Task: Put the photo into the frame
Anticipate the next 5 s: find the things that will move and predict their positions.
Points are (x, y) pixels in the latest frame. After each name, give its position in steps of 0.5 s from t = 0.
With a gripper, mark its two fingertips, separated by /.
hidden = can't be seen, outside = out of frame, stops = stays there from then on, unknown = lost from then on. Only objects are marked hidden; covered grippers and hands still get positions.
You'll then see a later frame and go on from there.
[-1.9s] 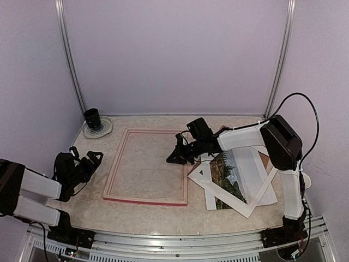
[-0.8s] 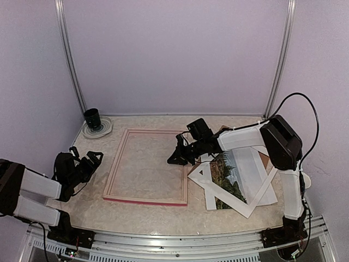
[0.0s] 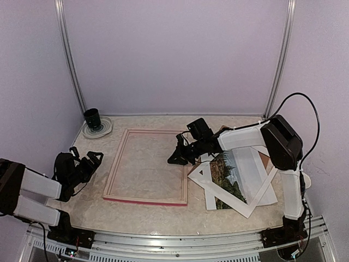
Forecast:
robot's right gripper: (168, 162)/(168, 162) (168, 162)/(168, 162) (169, 163)/(169, 163) (170, 164)/(170, 164) (168, 163)/(171, 164) (167, 163)/(174, 167) (168, 161)/(178, 165) (170, 161)/(182, 165) (169, 159)/(180, 162) (171, 160)/(183, 163) (172, 160)/(184, 163)

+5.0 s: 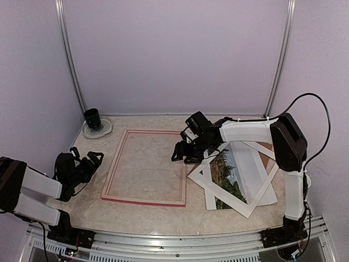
robot's left gripper: (94, 167)/(102, 154) (94, 166)/(102, 154) (94, 167)/(102, 154) (94, 167)/(103, 154) (96, 164)/(104, 151) (102, 160)/(111, 147) (108, 167)/(117, 154) (107, 168)/(116, 156) (104, 166)/(113, 153) (96, 164)/(108, 152) (96, 167)/(109, 155)
robot's right gripper: (172, 160)/(184, 163) (172, 159)/(184, 161) (169, 159)/(182, 161) (168, 160)/(181, 160) (167, 161)/(180, 160) (178, 152)/(192, 153) (175, 151)/(189, 152) (169, 147)/(181, 149) (175, 146)/(188, 146) (180, 151)/(194, 147) (178, 155)/(192, 151)

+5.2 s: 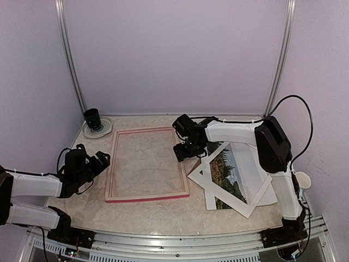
robot's left gripper: (96, 167)/(109, 155) (96, 168)/(109, 156) (96, 168)/(109, 156) (96, 168)/(109, 156) (96, 167)/(109, 156) (103, 161)/(118, 152) (122, 146)/(140, 140) (157, 145)/(175, 145) (190, 150)/(206, 153) (203, 162)/(218, 167) (203, 170)/(218, 174)
robot's right gripper: (178, 158)/(192, 154) (178, 161)/(192, 156) (177, 162)/(191, 157) (179, 169)/(193, 162) (178, 162)/(192, 157) (197, 154)/(212, 153) (222, 157)/(235, 161) (244, 154)/(257, 162) (262, 156)/(276, 166) (265, 163)/(279, 174) (263, 168)/(276, 178)

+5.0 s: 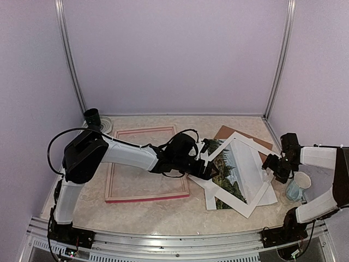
white mat border: (238, 170) (238, 170) (238, 169) (237, 167) (236, 165) (235, 163) (235, 162) (234, 161) (234, 160) (234, 158) (233, 152)
robot's left gripper: (203, 169)/(219, 174) (202, 172)/(217, 177) (202, 172)/(217, 177) (202, 172)/(217, 177) (203, 173)/(218, 177) (203, 173)/(218, 177) (204, 174)/(218, 177) (204, 174)/(219, 177) (204, 173)/(219, 177) (200, 154)/(216, 155) (184, 141)/(200, 141)
robot's right gripper: (263, 167)/(276, 178) (262, 168)/(275, 178) (260, 166)/(272, 177) (262, 155)/(272, 167) (258, 157)/(265, 167) (258, 156)/(262, 163) (252, 160)/(256, 166) (248, 163)/(252, 168) (250, 164)/(251, 166) (250, 163)/(250, 163) (251, 151)/(251, 151)

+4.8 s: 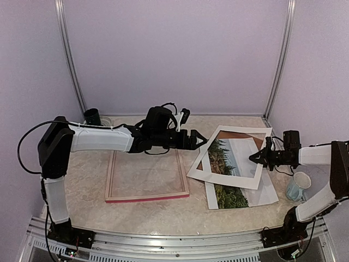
white mat border: (233, 156) (233, 144) (231, 133) (216, 124) (190, 106) (175, 124) (172, 152) (170, 155) (169, 156) (165, 157) (162, 158)
robot's left gripper: (190, 141)/(206, 142) (168, 140)/(185, 140) (135, 146)/(152, 142) (113, 154)/(129, 147) (102, 159)/(117, 149) (98, 164)/(112, 154) (100, 161)/(114, 152) (99, 161)/(112, 153) (102, 162)/(114, 154) stops
robot's right gripper: (250, 158)/(250, 158) (253, 138)/(253, 138) (248, 124)/(248, 124) (225, 118)/(225, 118) (198, 99)/(198, 99) (190, 122)/(190, 122) (189, 146)/(189, 146) (187, 151)/(188, 151) (186, 154)/(188, 155) (182, 151)/(184, 154) (177, 152)/(182, 156)

